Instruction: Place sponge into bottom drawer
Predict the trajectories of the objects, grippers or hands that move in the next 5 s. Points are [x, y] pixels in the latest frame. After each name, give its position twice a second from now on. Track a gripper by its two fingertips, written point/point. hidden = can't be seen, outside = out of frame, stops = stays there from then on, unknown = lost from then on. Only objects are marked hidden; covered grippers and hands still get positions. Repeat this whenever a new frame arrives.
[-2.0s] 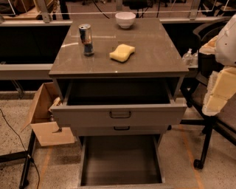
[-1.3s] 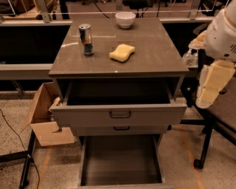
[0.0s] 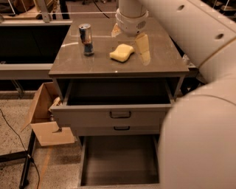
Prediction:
yellow sponge: [122, 53] [122, 53] [122, 53] [122, 53] [122, 53] [122, 53] [122, 53] [122, 53] [122, 53] [123, 50] [125, 46]
robot gripper: [112, 36]/[146, 64] [106, 38]/[137, 62] [107, 35]/[136, 61] [109, 36]/[139, 62] [111, 38]/[143, 63] [110, 40]/[143, 63] [107, 42]/[142, 61] [109, 46]/[141, 61] [110, 49]/[140, 61] [114, 46]/[136, 56] [118, 43]/[133, 51]

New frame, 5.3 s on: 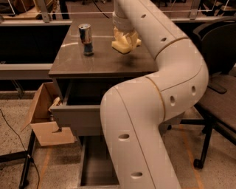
yellow sponge: [126, 44] [131, 34] [141, 32] [148, 47] [146, 87] [146, 99] [143, 118] [143, 132] [143, 146] [142, 145] [140, 143]
robot gripper: [121, 41]/[130, 47] [127, 29]/[135, 40] [138, 25]/[145, 42] [144, 38]/[151, 60] [141, 78]/[147, 101] [141, 90]/[147, 112] [138, 107]/[144, 131] [139, 123]/[143, 144] [139, 138]/[143, 157] [138, 137]/[141, 155] [137, 136]/[140, 154]

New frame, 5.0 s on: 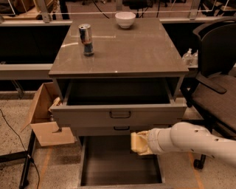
yellow sponge: [140, 143] [138, 149] [136, 154] [134, 158] [132, 159] [130, 160] [128, 161] [129, 161] [129, 161] [126, 167] [125, 168]
robot gripper: [137, 136]/[140, 154] [135, 142]/[137, 159] [133, 148]/[135, 164] [131, 152]/[133, 167] [129, 153]/[131, 168] [127, 154]/[129, 168] [126, 156]/[128, 170] [127, 155]/[129, 170] [127, 152]/[129, 171] [130, 149]/[131, 169] [137, 150]/[137, 162]

